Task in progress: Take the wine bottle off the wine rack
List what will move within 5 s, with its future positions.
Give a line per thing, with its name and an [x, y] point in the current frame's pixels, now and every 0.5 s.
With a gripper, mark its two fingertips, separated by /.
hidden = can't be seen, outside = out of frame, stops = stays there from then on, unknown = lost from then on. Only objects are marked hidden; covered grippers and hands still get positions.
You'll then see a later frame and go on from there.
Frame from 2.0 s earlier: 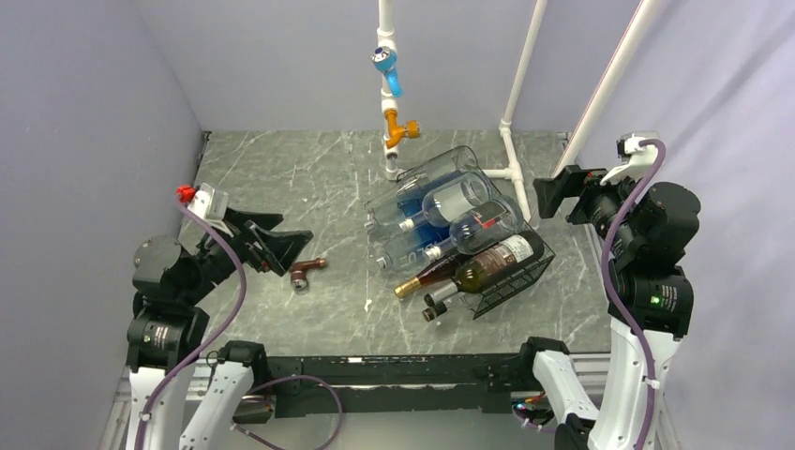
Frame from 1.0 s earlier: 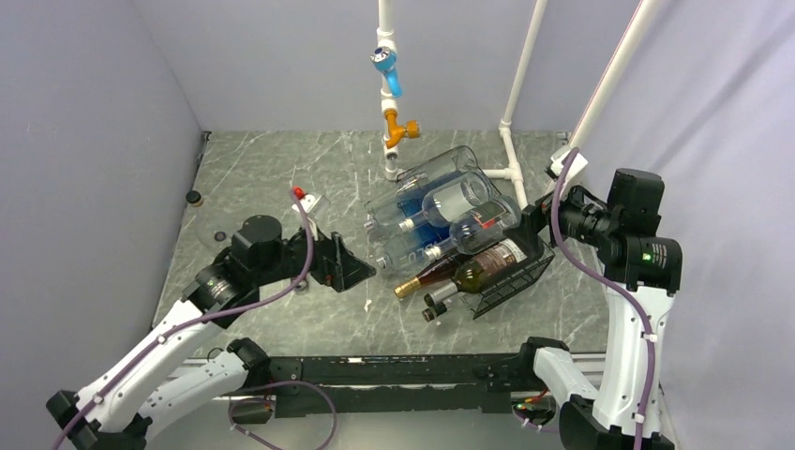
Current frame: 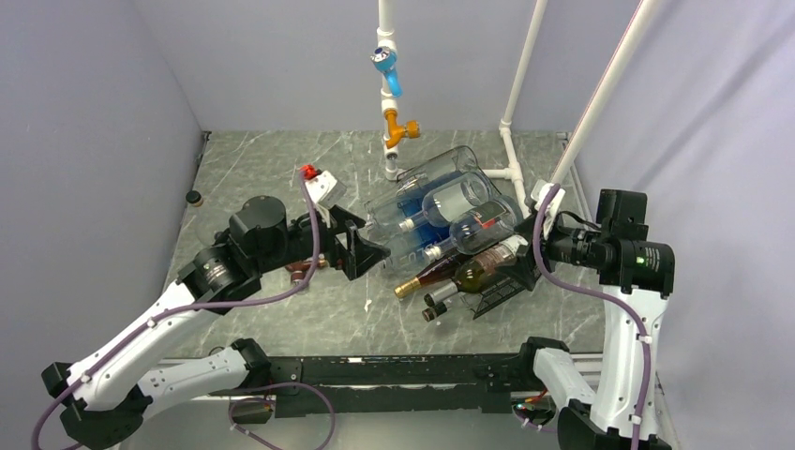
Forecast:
robot's left gripper: [366, 222]/[390, 250] [384, 244]/[408, 262] [389, 228]/[417, 247] [421, 234]/[442, 254] [430, 237]/[449, 259] [436, 271]/[452, 293] [434, 280]/[450, 302] [436, 279]/[452, 301] [437, 277]/[454, 301] [439, 280]/[455, 302] [444, 285]/[459, 305]

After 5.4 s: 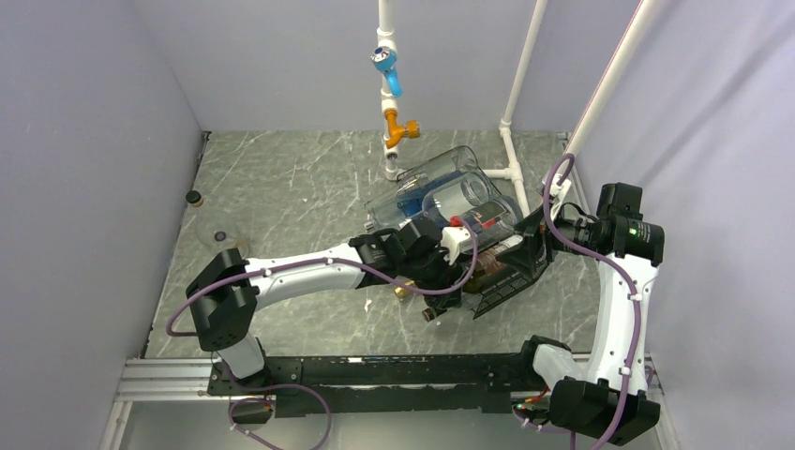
dark green wine bottle: [489, 266] [489, 266] [484, 266] [478, 266] [475, 267] [469, 267] [451, 261] [428, 253] [395, 257] [362, 269] [347, 277]
robot's left gripper: [447, 286]/[460, 304] [449, 293]/[455, 301] [448, 290]/[454, 297] [436, 293]/[442, 300] [439, 291]/[445, 298] [439, 296]/[443, 303] [422, 290]/[427, 297] [392, 287]/[397, 294] [364, 293]/[370, 298] [333, 306]/[340, 310] [324, 315]/[332, 318]
robot's right gripper: [496, 255]/[514, 227] [496, 255]/[514, 227] [496, 255]/[514, 227] [496, 251]/[514, 222] [497, 249]/[513, 220] [501, 238]/[517, 207] [497, 232]/[511, 200] [461, 235]/[463, 195] [422, 250]/[406, 207] [381, 273]/[355, 235] [369, 289]/[341, 254]

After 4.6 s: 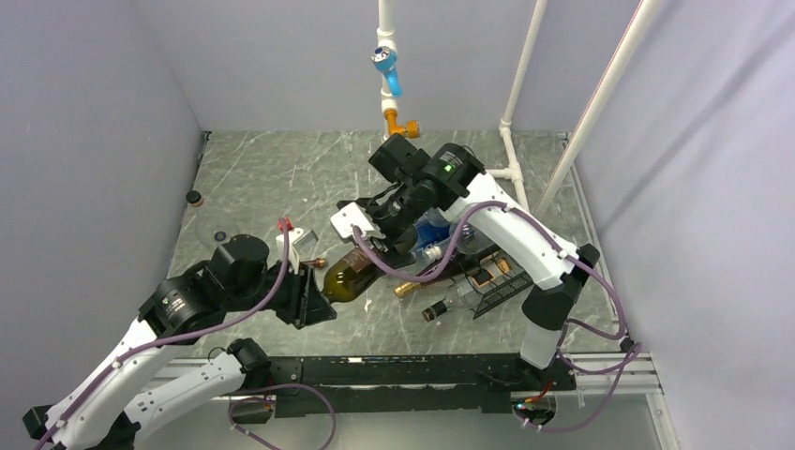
dark green wine bottle: [354, 272] [345, 278] [343, 274] [344, 282] [336, 286] [335, 295] [339, 300] [341, 300] stops
robot's left gripper: [329, 308]/[336, 312] [324, 314]/[332, 317] [325, 307]/[333, 307] [318, 319]/[327, 318] [305, 317]/[315, 317] [305, 323]/[315, 322] [312, 322]/[322, 319] [317, 320]/[327, 317] [321, 317]/[331, 313] [321, 317]/[331, 313] [310, 322]/[336, 312]
robot's right gripper: [377, 276]/[351, 238] [366, 289]/[339, 255] [356, 287]/[332, 252] [355, 279]/[332, 243] [358, 282]/[334, 247] [372, 293]/[355, 254] [361, 314]/[345, 272] [344, 317]/[334, 273] [329, 324]/[321, 281] [329, 317]/[324, 283] [331, 324]/[324, 290]

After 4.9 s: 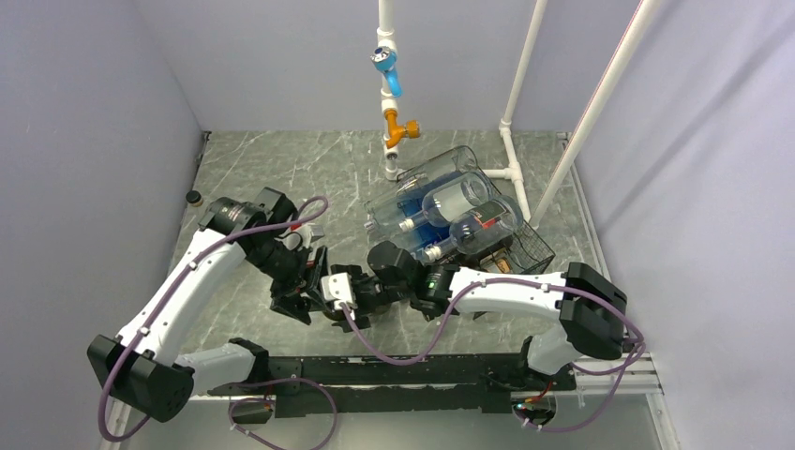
dark green wine bottle: [347, 301] [350, 305] [355, 301] [362, 298] [365, 294] [366, 290] [366, 288] [365, 288] [351, 284] [333, 269] [312, 238]
robot's left gripper: [311, 321]/[336, 311] [302, 310]/[334, 297] [300, 290]/[329, 282] [291, 263]/[316, 278] [313, 242]/[332, 256] [338, 240]/[351, 252] [348, 241]/[355, 247] [349, 240]/[354, 244] [341, 237]/[347, 242] [327, 223]/[335, 229] [307, 191]/[318, 196]
robot's right gripper: [331, 324]/[325, 290] [334, 327]/[326, 293] [341, 320]/[335, 288] [342, 313]/[340, 285] [341, 302]/[341, 278] [343, 296]/[343, 273] [343, 295]/[343, 272] [343, 294]/[342, 272] [340, 292]/[335, 262] [361, 286]/[349, 251] [379, 276]/[367, 239]

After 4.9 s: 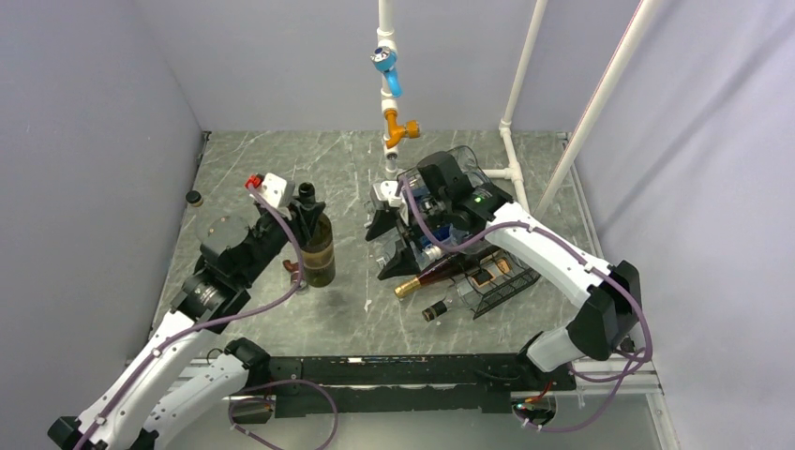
dark green wine bottle: [316, 242] [286, 203] [263, 173] [258, 157] [255, 143] stops
robot's left gripper: [312, 196]/[322, 201] [279, 156]/[290, 159] [246, 130]/[257, 130] [244, 113]/[254, 113] [241, 102]/[251, 103] [242, 103]/[252, 103] [236, 100]/[252, 100] [219, 93]/[251, 92] [204, 93]/[243, 88] [214, 115]/[251, 109] [255, 179]/[285, 179]
robot's right gripper: [378, 277]/[366, 240] [383, 273]/[371, 236] [388, 277]/[375, 240] [389, 280]/[376, 245] [390, 282]/[377, 248] [390, 282]/[378, 248] [390, 282]/[378, 248] [390, 282]/[378, 248] [392, 281]/[378, 246] [405, 283]/[389, 246] [431, 275]/[420, 234]

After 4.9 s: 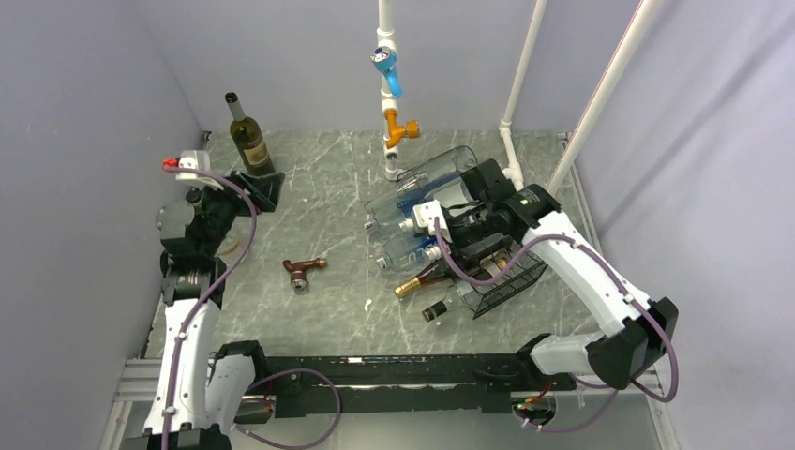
robot's left gripper: [250, 173]/[281, 173] [290, 203]/[318, 214] [298, 228]/[325, 239] stops
robot's right gripper: [427, 278]/[415, 237] [460, 256]/[456, 213] [470, 243]/[470, 202] [489, 233]/[488, 191] [493, 232]/[483, 193] [489, 243]/[474, 206] [454, 267]/[434, 233] [445, 268]/[429, 240] [444, 265]/[431, 243] [443, 260]/[433, 244] [443, 259]/[436, 247]

